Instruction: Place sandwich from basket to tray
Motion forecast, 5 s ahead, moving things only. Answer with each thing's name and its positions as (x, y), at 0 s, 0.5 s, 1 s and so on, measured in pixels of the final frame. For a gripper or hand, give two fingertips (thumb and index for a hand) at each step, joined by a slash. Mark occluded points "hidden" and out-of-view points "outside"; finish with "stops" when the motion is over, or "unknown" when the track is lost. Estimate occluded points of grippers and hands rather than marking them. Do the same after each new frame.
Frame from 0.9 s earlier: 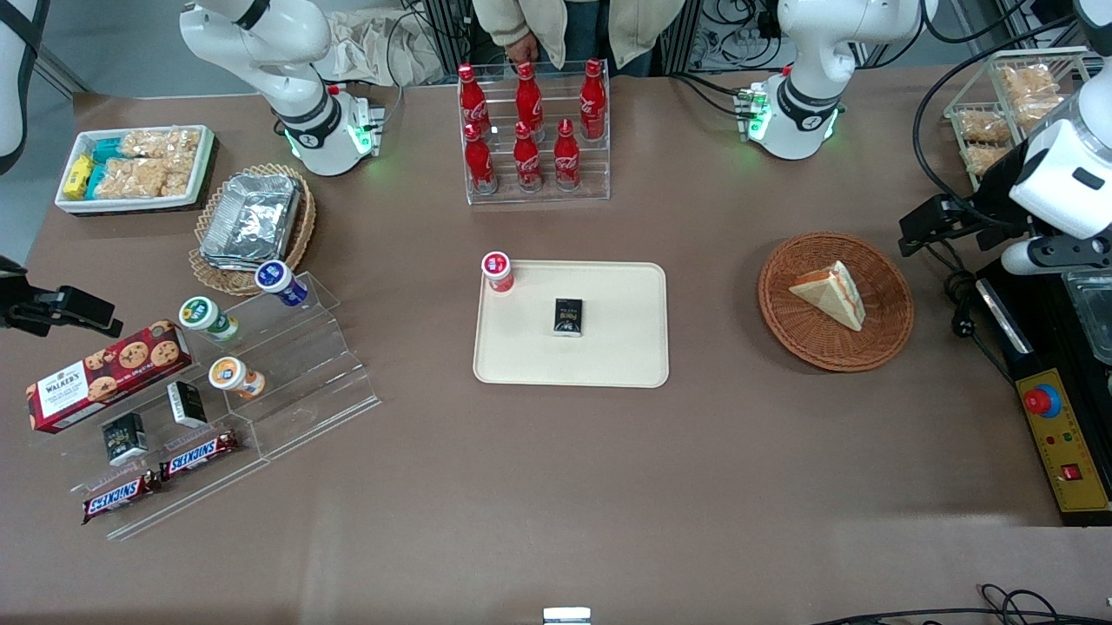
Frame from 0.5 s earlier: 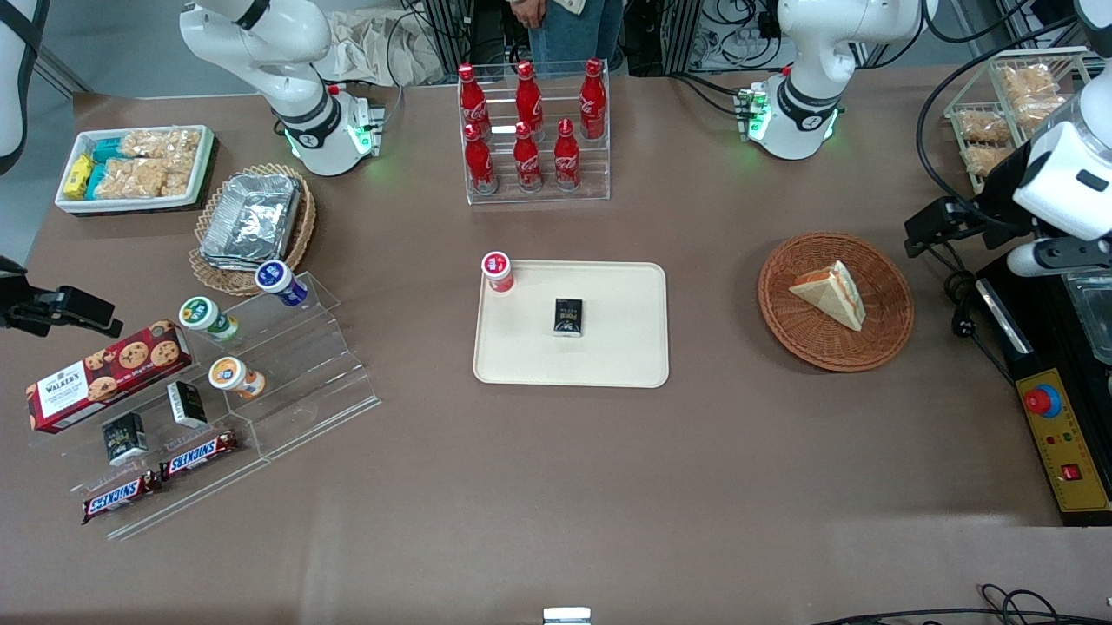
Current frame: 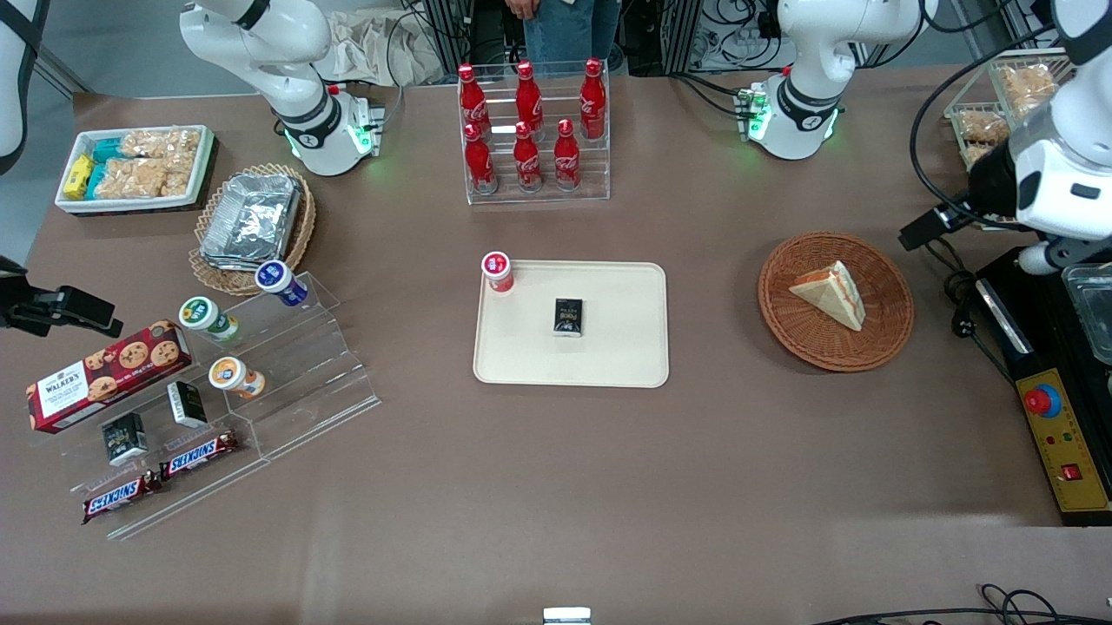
triangular wrapped sandwich: (831, 293) (831, 293) (831, 293) (831, 293) (831, 293) (831, 293) (832, 293) (854, 277) (851, 256) (758, 263) (687, 297)
human hand on the left: (530, 12)/(523, 19) (525, 34)/(518, 43) (537, 50)/(528, 58) (558, 36)/(550, 46) (549, 30)/(542, 40) (539, 24)/(534, 34) (537, 25)/(532, 37) (541, 30)/(535, 43) (544, 31)/(537, 44) (544, 31)/(537, 45) (558, 31)/(551, 43)
gripper: (907, 246)/(964, 215) (880, 213)/(917, 174) (875, 219)/(908, 178) (843, 274)/(872, 233) (831, 295)/(855, 257) (826, 303)/(849, 266) (825, 299)/(841, 274) (843, 282)/(854, 269) (859, 247)/(869, 240) (742, 240)/(755, 238) (677, 270)/(689, 270)

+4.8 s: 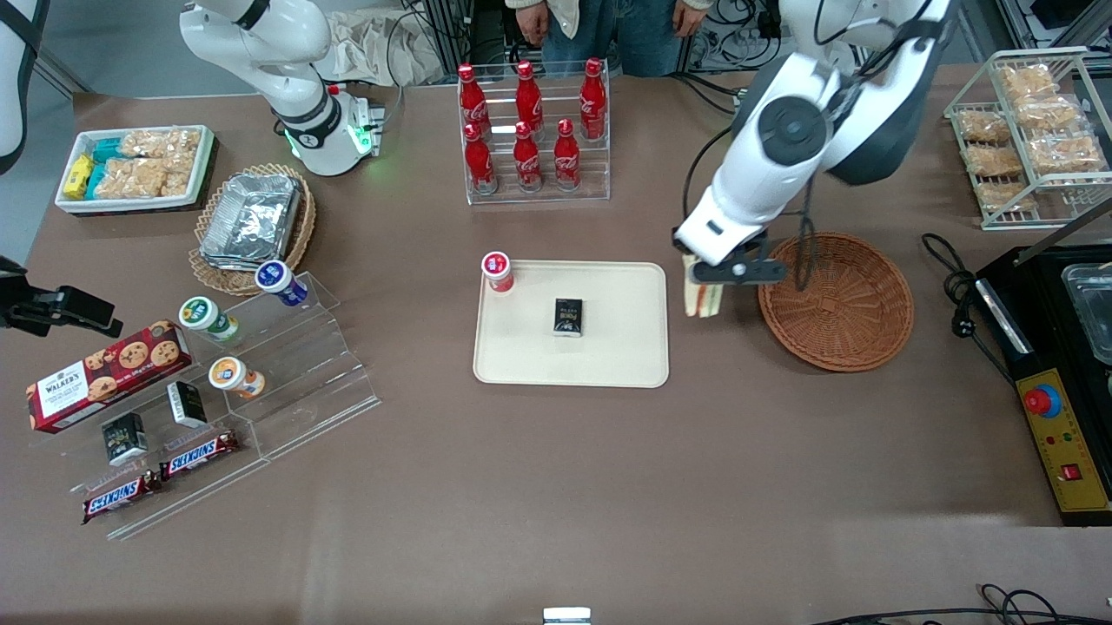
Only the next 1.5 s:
triangular wrapped sandwich: (702, 285) (659, 320) (647, 328) (646, 328)
human hand on the left: (546, 31)/(539, 43) (580, 30)/(572, 42) (606, 31)/(597, 44) (620, 33)/(612, 45)
human hand on the right: (676, 24)/(681, 36) (705, 19)/(709, 29) (731, 18)/(736, 29) (747, 19)/(752, 30)
gripper: (697, 258)/(709, 258) (650, 298)/(661, 298) (643, 304)/(653, 305) (632, 305)/(668, 307)

